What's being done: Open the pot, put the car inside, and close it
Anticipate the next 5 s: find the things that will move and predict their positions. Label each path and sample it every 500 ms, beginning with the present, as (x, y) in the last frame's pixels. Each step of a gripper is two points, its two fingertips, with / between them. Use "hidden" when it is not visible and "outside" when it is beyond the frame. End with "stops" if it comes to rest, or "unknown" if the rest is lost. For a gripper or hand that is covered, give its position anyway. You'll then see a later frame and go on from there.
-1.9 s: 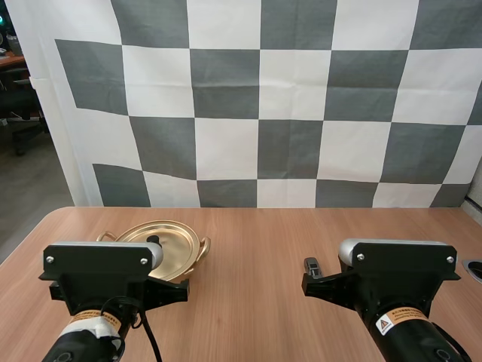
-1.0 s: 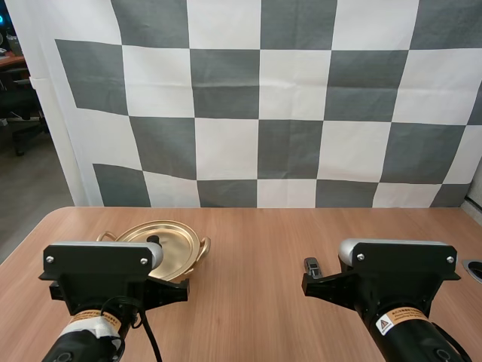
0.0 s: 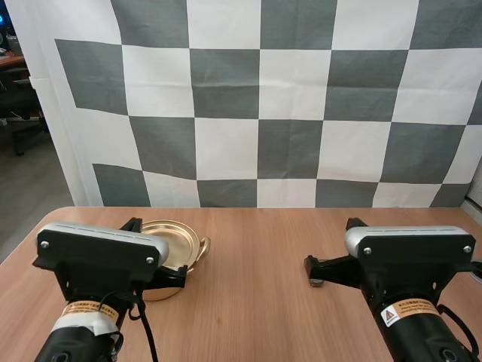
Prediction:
robot's left gripper: (137, 226)/(137, 226) (78, 88)/(78, 88) (100, 37)/(100, 37) (86, 63)/(86, 63) (120, 228)/(120, 228) (131, 203)/(131, 203) (128, 221)/(128, 221) (115, 210)/(151, 232) (129, 185)/(167, 204) (136, 215)/(172, 231) (142, 233)/(176, 247)
robot's right gripper: (355, 226)/(355, 226) (393, 164)/(393, 164) (386, 91)/(386, 91) (350, 65)/(350, 65) (329, 140)/(329, 140) (323, 174)/(323, 174) (316, 171)/(316, 171) (311, 170)/(311, 170) stops

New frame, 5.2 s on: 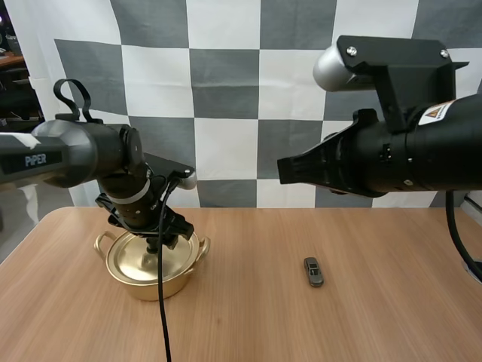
gold pot lid with black knob: (153, 252) (153, 252) (153, 252) (154, 253) (154, 244) (144, 183) (113, 128) (95, 109) (81, 99) stops
robot's left gripper: (142, 233)/(176, 247) (137, 229)/(170, 242) (142, 237)/(174, 249) (150, 238)/(164, 242) (150, 228)/(163, 232) (140, 169)/(155, 173) (114, 121)/(134, 126) (50, 73)/(84, 85) (49, 72)/(83, 84) (51, 72)/(85, 84) (54, 72)/(87, 84)
robot's right gripper: (308, 169)/(308, 169) (311, 166)/(311, 166) (312, 166)/(312, 166) (312, 166)/(312, 166) (312, 166)/(312, 166) (321, 169)/(321, 169) (341, 174)/(341, 174) (320, 205)/(320, 205) (318, 237)/(318, 237) (312, 260)/(333, 252) (305, 251)/(335, 240)

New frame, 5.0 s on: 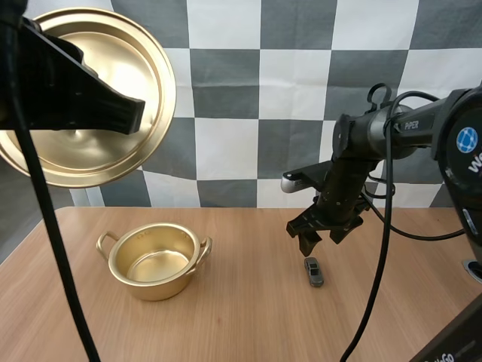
gold pot lid with black knob: (83, 97) (82, 97) (82, 97) (82, 97) (82, 97) (82, 97) (80, 96) (49, 92) (7, 90) (2, 91) (0, 92)
small gray toy car: (314, 271) (314, 271) (314, 271) (314, 271) (314, 271) (316, 273) (301, 256) (262, 222) (222, 217) (186, 225) (169, 238)
robot's left gripper: (54, 72)/(87, 84) (54, 72)/(87, 84) (54, 72)/(87, 84) (54, 72)/(87, 84) (54, 72)/(87, 84) (54, 72)/(87, 84) (54, 72)/(87, 84) (16, 63)/(58, 78) outside outside outside
robot's right gripper: (305, 251)/(335, 240) (307, 251)/(338, 241) (303, 269)/(334, 261) (302, 279)/(332, 270) (300, 276)/(328, 267) (306, 277)/(319, 272) (292, 272)/(305, 268) (256, 199)/(269, 198) (197, 228)/(208, 221) (161, 231)/(172, 223) (157, 242)/(168, 235)

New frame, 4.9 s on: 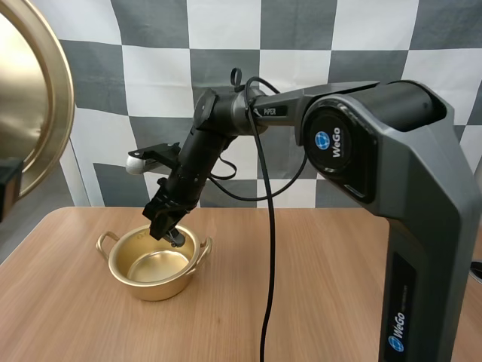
small gray toy car: (170, 234) (166, 253) (151, 271) (152, 269) (155, 267) (159, 263) (163, 262) (164, 269) stops
robot's right gripper: (156, 235)/(167, 228) (149, 255)/(160, 247) (136, 275)/(145, 265) (133, 268)/(142, 259) (145, 270)/(153, 260) (150, 261)/(159, 251) (149, 260)/(158, 250) (152, 268)/(163, 259) (145, 280)/(166, 261) (142, 276)/(165, 258) (145, 261)/(166, 240)

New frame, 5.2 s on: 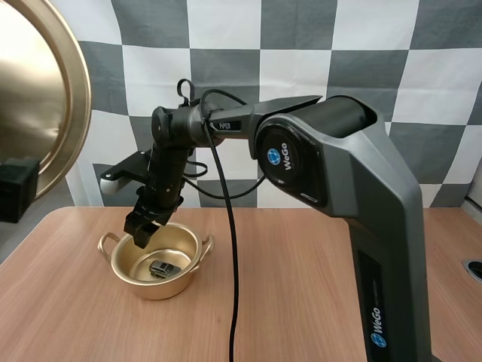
gold pot lid with black knob: (0, 94) (0, 94) (76, 208) (125, 195) (145, 235) (150, 237) (155, 242) (156, 248) stops
robot's left gripper: outside outside (59, 182)/(85, 193) (118, 178)/(135, 186) (141, 218)/(154, 224) (147, 227)/(160, 232) (151, 227)/(165, 232) (151, 227)/(166, 233) (144, 232)/(177, 245) (143, 228)/(175, 243) (153, 191)/(188, 200)
robot's right gripper: (141, 244)/(162, 223) (164, 170)/(186, 145) (254, 62)/(295, 37) outside outside outside outside outside outside outside outside

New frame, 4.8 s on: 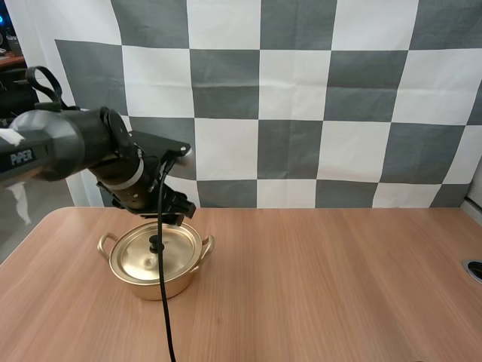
robot's left gripper: (147, 211)/(180, 223) (128, 151)/(164, 165) (129, 136)/(131, 136) (104, 76)/(105, 76) (115, 133)/(116, 133) (130, 215)/(130, 215) (139, 252)/(139, 252) (139, 257)/(139, 257) stops
robot's right gripper: outside outside outside outside (420, 116)/(421, 116) (370, 172)/(370, 172) (355, 200)/(355, 200) (377, 200)/(377, 200) (371, 208)/(371, 208) (364, 236)/(364, 236) (362, 257)/(363, 257)

